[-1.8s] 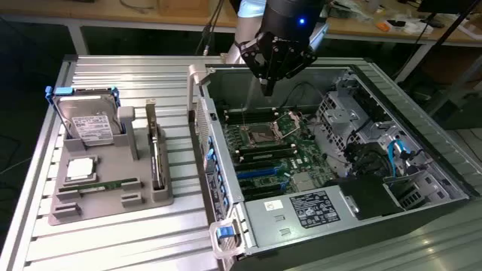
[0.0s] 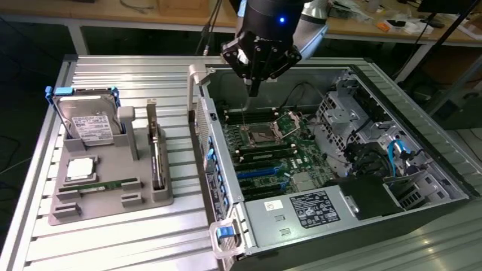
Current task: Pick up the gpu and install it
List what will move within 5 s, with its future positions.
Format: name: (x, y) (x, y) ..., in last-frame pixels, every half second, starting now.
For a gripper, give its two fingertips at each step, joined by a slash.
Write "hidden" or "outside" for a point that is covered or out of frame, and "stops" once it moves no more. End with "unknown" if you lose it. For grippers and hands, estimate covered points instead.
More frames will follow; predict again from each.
gripper: (251, 92)/(251, 92) (237, 93)/(237, 93) (221, 93)/(221, 93) (207, 94)/(207, 94) (190, 94)/(190, 94) (177, 95)/(177, 95) (164, 95)/(163, 95) (150, 96)/(149, 96) (140, 96)/(140, 96) stops

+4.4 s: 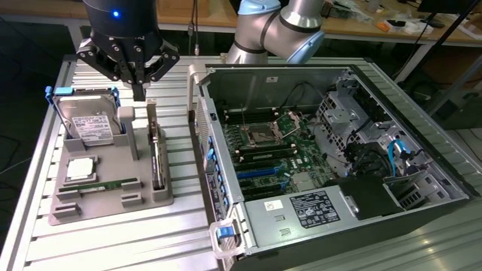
gripper: (140, 96)/(140, 96) (140, 96)/(140, 96) (140, 96)/(140, 96) (148, 96)/(133, 96) (153, 95)/(126, 95) (160, 94)/(119, 94) (162, 93)/(116, 93) (162, 92)/(116, 94) (161, 91)/(116, 95) stops

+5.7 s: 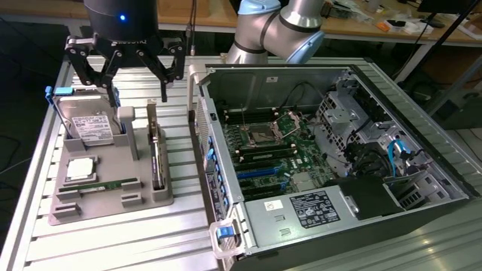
gripper: (162, 98)/(116, 102) (162, 102)/(117, 106) (162, 106)/(118, 110) (162, 111)/(120, 116) (163, 117)/(121, 122) (164, 125)/(122, 130) (164, 131)/(122, 136) (165, 137)/(123, 143) (167, 141)/(126, 147) (173, 143)/(133, 148) (173, 146)/(134, 152)

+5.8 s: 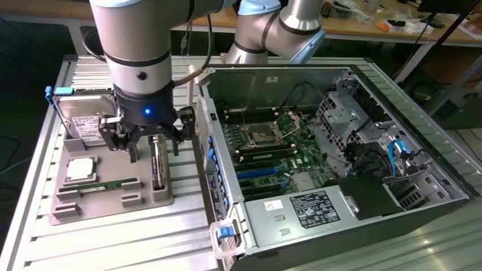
gripper: (174, 152)/(135, 158) (174, 155)/(136, 161) (175, 158)/(137, 164) (175, 158)/(138, 164) (175, 158)/(138, 164) (171, 160)/(142, 165) (169, 161)/(145, 165) stops

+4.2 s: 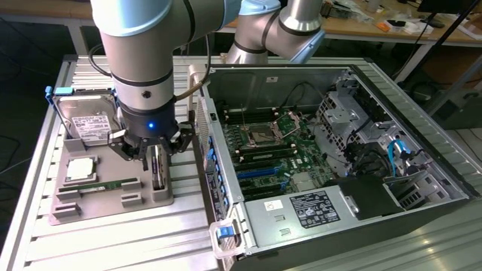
gripper: (168, 163)/(147, 166) (167, 161)/(147, 164) (167, 159)/(147, 163) (167, 160)/(146, 163) (166, 160)/(145, 163) (166, 160)/(145, 163) (163, 161)/(148, 163) (160, 161)/(151, 163) (160, 161)/(151, 163) (160, 158)/(150, 160) (159, 155)/(150, 157)

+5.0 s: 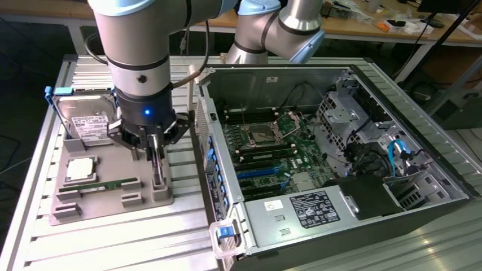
graphics card with metal bracket: (155, 148) (155, 146) (154, 144) (154, 142) (153, 139) (153, 136) (152, 132) (151, 124) (150, 113) (149, 102) (148, 93)
gripper: (159, 155)/(150, 157) (159, 152)/(149, 154) (159, 150)/(149, 152) (159, 150)/(149, 152) (159, 150)/(149, 152) (158, 145)/(148, 146) (158, 140)/(148, 141) (157, 131)/(147, 133) (157, 120)/(146, 121) (156, 109)/(145, 110) (155, 97)/(144, 98)

